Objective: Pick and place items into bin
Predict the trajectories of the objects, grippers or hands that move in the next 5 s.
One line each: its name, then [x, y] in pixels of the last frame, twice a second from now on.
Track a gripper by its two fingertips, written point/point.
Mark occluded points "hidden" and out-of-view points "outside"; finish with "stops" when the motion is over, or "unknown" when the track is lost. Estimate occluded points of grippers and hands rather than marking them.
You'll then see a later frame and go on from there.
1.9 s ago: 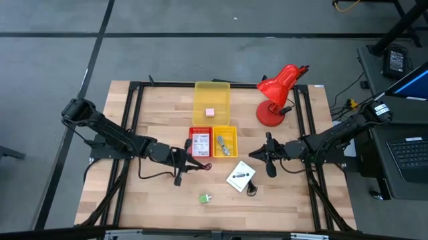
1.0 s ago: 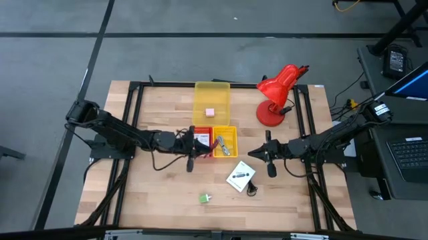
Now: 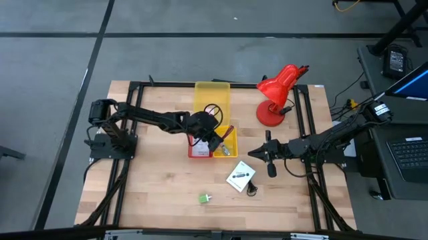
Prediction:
robot's left gripper: [222, 140]/[223, 141] [223, 137]/[223, 137] [222, 137]/[223, 137] [227, 141]/[227, 142] [224, 142]/[225, 142] [224, 143]/[225, 144] [227, 146]/[227, 147] [220, 148]/[220, 148] [205, 150]/[205, 150] [194, 145]/[194, 145] [194, 145]/[194, 145]

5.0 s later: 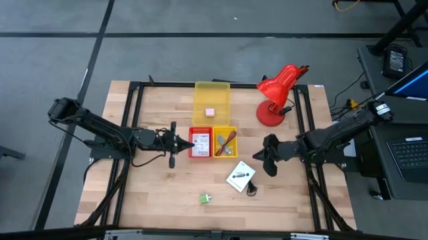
robot's right gripper: [253, 157]/[253, 157] [254, 164]/[255, 162] [254, 166]/[257, 161] [260, 168]/[264, 163] [257, 169]/[260, 166] [255, 170]/[259, 167] [251, 172]/[254, 169] [249, 174]/[252, 171] [247, 177]/[250, 174] stops

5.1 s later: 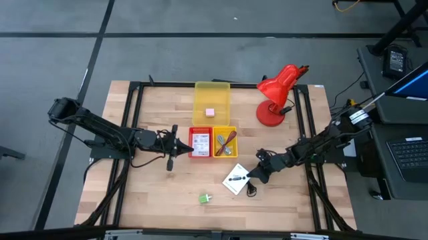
white product box: [237, 179] [235, 175] [234, 158] [235, 142] [237, 133] [235, 133] [223, 135] [212, 140] [204, 141] stops
robot's left gripper: [194, 150]/[194, 150] [193, 149]/[193, 149] [193, 149]/[193, 149] [193, 149]/[193, 149] [193, 149]/[193, 149] [193, 147]/[193, 147] [191, 141]/[191, 141] [182, 138]/[182, 138] stops
robot's right gripper: [248, 176]/[248, 175] [247, 171]/[247, 171] [247, 157]/[247, 156] [248, 144]/[248, 143] [250, 137]/[251, 136] [248, 137]/[249, 136] [237, 137]/[237, 136] [221, 136]/[221, 135] [213, 135]/[213, 134] [210, 132]/[210, 131] [209, 134]/[209, 133]

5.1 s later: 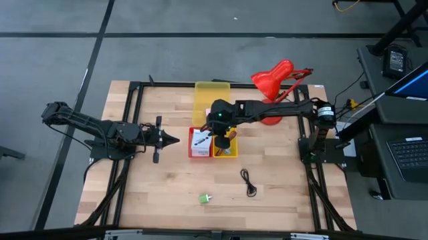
robot's left gripper: [180, 141]/[180, 141] [180, 141]/[180, 141] [180, 141]/[180, 141] [179, 141]/[179, 141] [179, 141]/[179, 141] [179, 141]/[179, 141] [180, 139]/[180, 139] [183, 139]/[183, 139] [192, 128]/[192, 128] [199, 118]/[199, 118] [200, 126]/[200, 126]
robot's right gripper: [209, 134]/[209, 133] [210, 134]/[210, 133] [210, 136]/[210, 133] [209, 136]/[209, 132] [208, 131]/[208, 128] [207, 133]/[207, 131] [205, 141]/[205, 141] [208, 143]/[208, 143] [217, 140]/[217, 140] stops

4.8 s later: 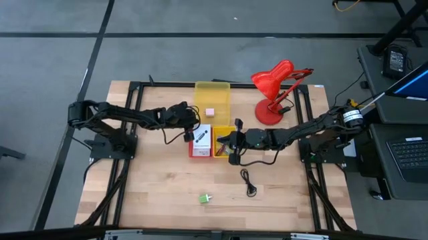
robot's left gripper: [200, 122]/[200, 122] [200, 126]/[200, 126] [198, 131]/[198, 131] [200, 131]/[200, 131] [189, 138]/[189, 138] [178, 150]/[178, 150] stops
robot's right gripper: [217, 140]/[217, 140] [217, 140]/[217, 140] [217, 140]/[217, 140] [217, 140]/[217, 140] [218, 145]/[218, 145] [226, 153]/[226, 153] [234, 167]/[234, 167] [241, 180]/[241, 180] [242, 183]/[244, 182] [243, 184]/[248, 179] [245, 185]/[250, 180]

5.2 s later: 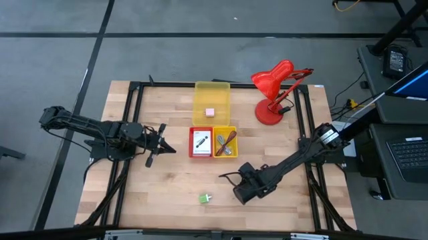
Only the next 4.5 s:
black coiled cable: hidden hidden hidden [236, 181] [231, 179] [225, 176] [225, 170] [225, 161] [225, 150] [225, 139]
robot's right gripper: [246, 184]/[251, 179] [245, 183]/[251, 179] [248, 181]/[249, 180] [238, 182]/[238, 182] [228, 178]/[228, 178] [222, 176]/[222, 175] [221, 169]/[221, 168] [228, 151]/[229, 151] [226, 141]/[227, 140] [222, 137]/[223, 136]

